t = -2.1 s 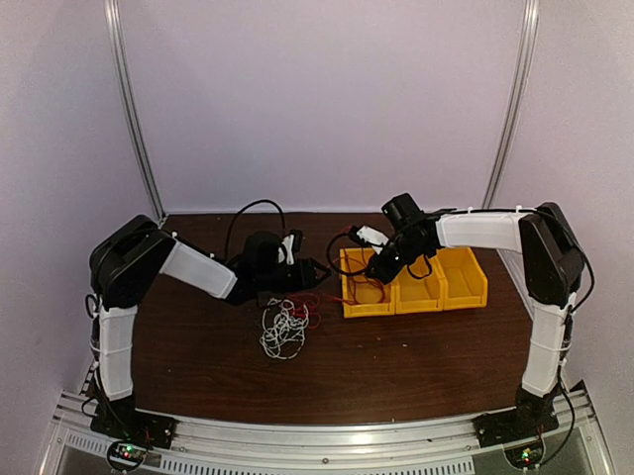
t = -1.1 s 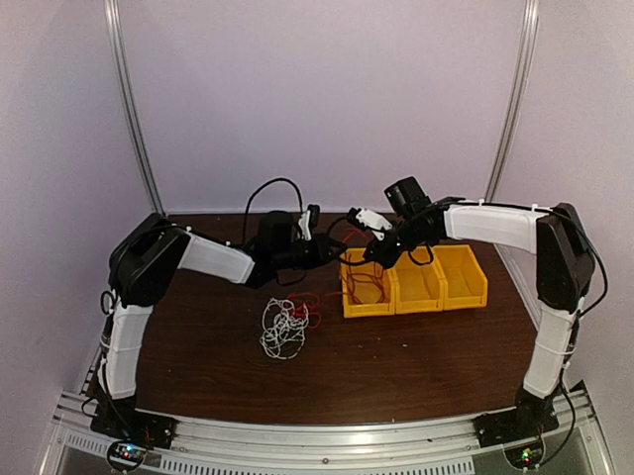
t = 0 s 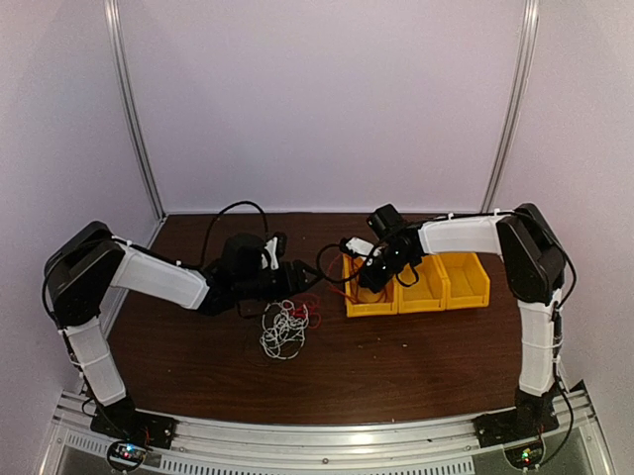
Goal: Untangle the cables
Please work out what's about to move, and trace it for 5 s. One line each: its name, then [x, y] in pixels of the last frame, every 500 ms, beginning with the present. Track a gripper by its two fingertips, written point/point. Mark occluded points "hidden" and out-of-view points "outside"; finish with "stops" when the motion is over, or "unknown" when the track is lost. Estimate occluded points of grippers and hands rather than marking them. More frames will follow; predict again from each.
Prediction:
red cable: [305, 309] [305, 309] [305, 309] [302, 277] [299, 243] [296, 209] [352, 164] [350, 168] [338, 235] [321, 248] [322, 240]
white cable: [283, 328] [283, 328] [283, 328] [283, 328] [283, 329] [283, 329] [283, 329] [283, 324] [284, 314] stops
white cable: [282, 331] [282, 331] [282, 331] [282, 331] [282, 331] [282, 331] [281, 331] [282, 327] [283, 317] stops
thin dark green cable: [269, 342] [269, 342] [269, 342] [269, 342] [269, 342] [269, 342] [269, 342] [269, 340] [269, 330] stops
robot's left gripper: [305, 284]/[321, 276] [263, 279]/[285, 276] [249, 263]/[272, 260] [238, 272]/[261, 269] [265, 282]/[280, 285] [294, 287]/[308, 288] [286, 294]/[303, 294] [283, 271]/[294, 273] [288, 232]/[294, 234] [289, 253]/[305, 259] [300, 262]/[309, 260]
robot's right gripper: [361, 285]/[361, 284] [367, 273]/[377, 259] [329, 275]/[333, 262] [308, 300]/[311, 291] [300, 257]/[300, 257] [305, 163]/[305, 163] [400, 74]/[400, 73] [423, 68]/[424, 67] [365, 177]/[365, 176] [338, 200]/[338, 200] [340, 174]/[340, 173]

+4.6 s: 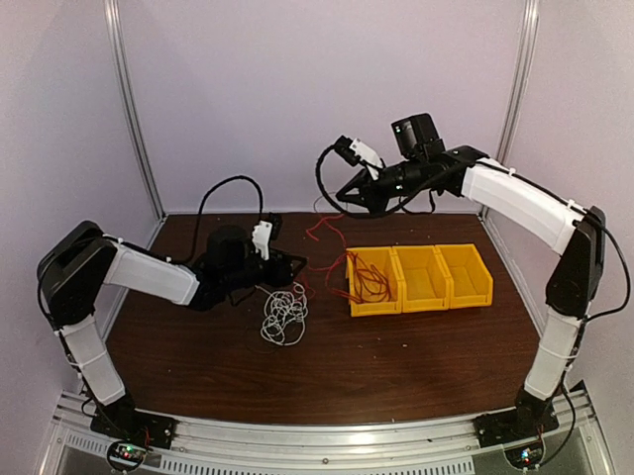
red cable: [322, 246] [322, 239] [323, 238] [330, 220] [332, 186] [328, 168] [329, 210] [334, 216] [336, 218] [329, 214] [347, 179]
white cable: [284, 314] [284, 314] [284, 314] [288, 307] [298, 297] [310, 292] stops
white cable: [284, 315] [284, 315] [284, 315] [287, 313] [297, 309] [310, 305] stops
white cable: [283, 317] [283, 317] [283, 317] [286, 315] [296, 311] [308, 308] stops
thin dark green cable: [269, 330] [269, 330] [269, 330] [271, 327] [281, 320] [292, 312] stops
robot's left gripper: [289, 256]/[305, 261] [301, 263]/[309, 260] [314, 262]/[316, 261] [324, 216]/[324, 216] [325, 100]/[325, 100] [324, 88]/[324, 88] [333, 101]/[333, 101] [331, 119]/[331, 119] [331, 126]/[331, 126] [324, 130]/[324, 130] [288, 211]/[301, 217]
robot's right gripper: [338, 197]/[338, 197] [339, 174]/[340, 174] [339, 184]/[339, 184] [359, 174]/[359, 174] [375, 155]/[375, 155] [351, 152]/[358, 141] [316, 185]/[324, 170] [360, 179]/[371, 151] [330, 198]/[343, 172] [328, 181]/[328, 181] [365, 73]/[366, 73]

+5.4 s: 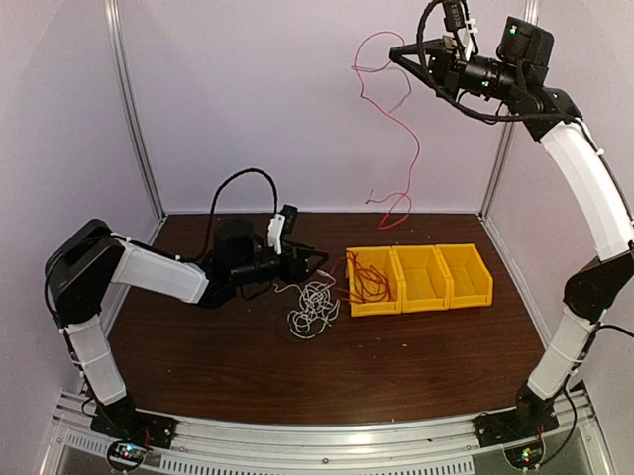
red cable: [391, 127] [390, 181] [386, 222] [376, 256] [373, 274] stops
white cable: [313, 306] [313, 307] [313, 307] [313, 307] [313, 307] [314, 307] [306, 313] [284, 325] [283, 322] [284, 294] [317, 226]
white cable: [314, 309] [314, 309] [314, 309] [314, 309] [314, 309] [314, 309] [306, 315] [283, 327] [281, 327] [281, 324] [279, 319]
white cable: [312, 311] [312, 311] [312, 311] [312, 311] [312, 311] [312, 311] [304, 317] [281, 329] [279, 329] [278, 327] [276, 320]
thin dark green cable: [296, 316] [296, 316] [296, 316] [296, 316] [296, 316] [297, 316] [290, 324] [272, 342] [271, 343] [271, 341] [269, 337]
robot's left gripper: [313, 250]/[327, 256] [296, 249]/[312, 254] [287, 249]/[303, 253] [283, 252]/[299, 256] [281, 253]/[298, 256] [295, 289]/[310, 290] [291, 305]/[292, 305] [254, 320]/[254, 320] [253, 320]/[253, 320] [254, 323]/[254, 323] [253, 317]/[253, 317]
robot's right gripper: [392, 55]/[392, 55] [409, 114]/[409, 114] [398, 166]/[398, 166] [386, 222]/[386, 222] [371, 263]/[371, 262] [374, 267]/[377, 264] [380, 237]/[391, 222] [307, 285]/[311, 267] [294, 301]/[297, 293] [285, 221]/[285, 221] [319, 96]/[320, 95]

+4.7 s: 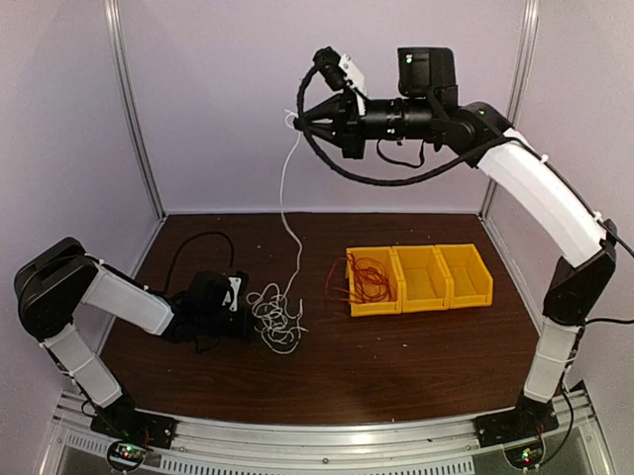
white cable: [286, 247] [337, 212] [396, 177] [445, 180] [452, 221] [434, 268] [425, 289] [422, 293] stops
robot's left gripper: [255, 321]/[255, 321] [251, 315]/[251, 315] [249, 311]/[249, 311] [246, 311]/[246, 311] [236, 311]/[248, 313] [222, 277]/[241, 278] [223, 264]/[242, 265] [228, 266]/[247, 267] [232, 267]/[251, 268] stops
robot's right gripper: [295, 127]/[295, 126] [370, 59]/[370, 58] outside [525, 7]/[525, 7] [488, 107]/[488, 107] [457, 177]/[457, 177] [423, 248]/[423, 247] [414, 273]/[419, 267] [414, 275]/[419, 265] [398, 322]/[396, 308] [393, 316]/[393, 313]

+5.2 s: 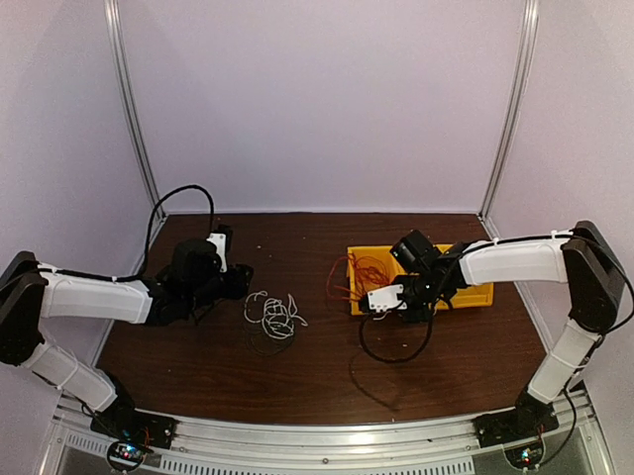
white cable: [416, 292] [420, 271] [420, 280] stops
white cable: [278, 316] [278, 316] [278, 316] [278, 316] [278, 316] [277, 316] [276, 313] [274, 275] [272, 233] [318, 162] [303, 268]
white cable: [273, 317] [273, 317] [273, 317] [273, 317] [273, 317] [273, 317] [272, 316] [272, 283] [275, 258] [307, 223] [350, 350]
thin dark green cable: [269, 333] [269, 333] [269, 333] [269, 333] [269, 333] [269, 333] [269, 331] [269, 297] [270, 263] [304, 213] [371, 354]
robot's left gripper: [233, 269]/[252, 271] [234, 269]/[253, 270] [235, 269]/[254, 271] [237, 281]/[257, 283] [235, 285]/[255, 285] [219, 283]/[240, 281] [235, 279]/[253, 281] [279, 278]/[288, 286] [284, 277]/[286, 278] [246, 291]/[246, 291] [239, 258]/[255, 263]
robot's right gripper: [393, 312]/[393, 312] [418, 240]/[418, 240] [417, 269]/[417, 268] [399, 251]/[406, 234] [316, 309]/[318, 291] [298, 322]/[300, 311] [298, 314]/[298, 314] [276, 229]/[276, 229] [270, 192]/[270, 191] [339, 75]/[339, 75] [289, 196]/[289, 196]

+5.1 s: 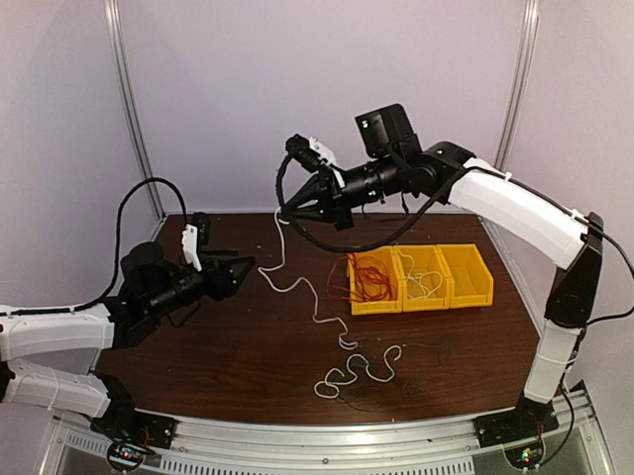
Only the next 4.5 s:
white cable: [299, 287] [280, 272] [275, 245] [283, 234] [286, 240] [312, 202] [339, 163] [444, 110] [438, 183] [408, 176]
white cable: [357, 372] [356, 373] [356, 373] [356, 373] [356, 373] [340, 364] [325, 355] stops
thin dark green cable: [381, 378] [376, 378] [374, 378] [374, 378] [374, 378] [353, 369] [330, 360] stops
robot's left gripper: [237, 253]/[253, 259] [254, 275]/[268, 285] [302, 261]/[314, 269] [273, 269]/[290, 276] [310, 300]/[325, 312] [300, 291]/[317, 294] [258, 285]/[276, 281] [244, 284]/[264, 280] stops
robot's right gripper: [284, 212]/[284, 212] [265, 192]/[265, 192] [262, 160]/[262, 160] [279, 143]/[279, 143] [278, 152]/[278, 151] [330, 82]/[330, 82] [419, 33]/[420, 33] [489, 21]/[489, 21] [459, 94]/[459, 94] [465, 76]/[465, 76]

